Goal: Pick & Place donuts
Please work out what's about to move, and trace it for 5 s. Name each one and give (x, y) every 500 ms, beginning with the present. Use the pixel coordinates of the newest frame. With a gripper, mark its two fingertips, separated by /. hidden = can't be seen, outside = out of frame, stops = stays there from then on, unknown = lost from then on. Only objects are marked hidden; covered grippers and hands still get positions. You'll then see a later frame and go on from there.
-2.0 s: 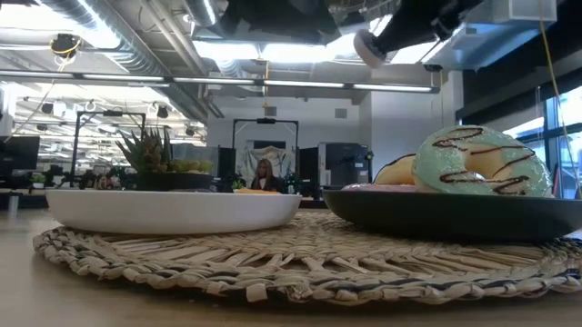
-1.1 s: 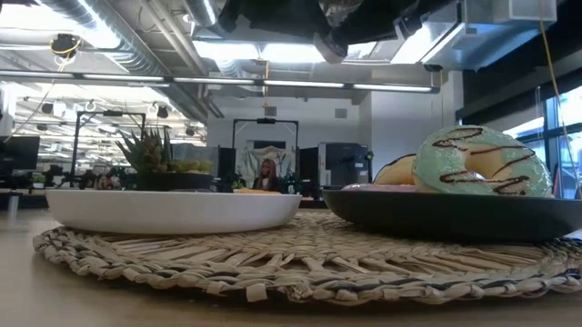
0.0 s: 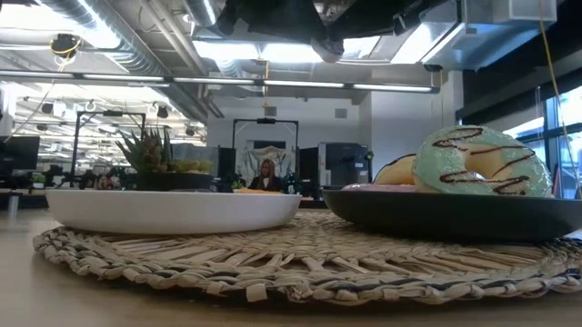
purple sprinkled donut: (327, 47) (328, 48) (310, 49) (265, 98) (220, 146) (222, 158) (223, 168) (221, 169) (221, 171) (220, 174) (218, 176)
robot's left gripper: (315, 43)/(323, 40) (320, 42)/(321, 42) (300, 47)/(301, 47) (201, 93)/(201, 92) (207, 139)/(207, 139) (206, 143)/(206, 143) (208, 163)/(209, 162) (208, 163)/(211, 161) (205, 164)/(210, 160) (197, 166)/(205, 159) (190, 114)/(196, 105)
robot's right gripper: (327, 31)/(327, 31) (327, 31)/(328, 32) (339, 12)/(345, 17) (371, 22)/(374, 28) (371, 23)/(373, 31) (371, 25)/(374, 32) (372, 26)/(374, 34) (372, 26)/(374, 34) (372, 26)/(374, 33) (372, 26)/(374, 33) (381, 42)/(382, 46)

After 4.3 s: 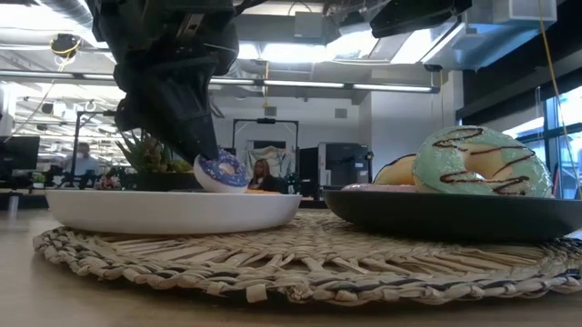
robot's left gripper: (203, 165)/(212, 158) (188, 147)/(196, 139) (194, 46)/(199, 36) outside (221, 8)/outside (165, 3)/outside (138, 16)/(127, 2) (134, 24)/(123, 11) (138, 53)/(128, 41) (142, 65)/(133, 54) (141, 66)/(132, 55)
robot's right gripper: (372, 26)/(374, 33) (372, 26)/(374, 34) (429, 81)/(425, 80) (464, 71)/(459, 81) (481, 54)/(470, 71) (487, 42)/(473, 60) (494, 43)/(479, 62) (491, 58)/(477, 76) (490, 63)/(477, 81) (490, 63)/(477, 81) (504, 31)/(480, 51)

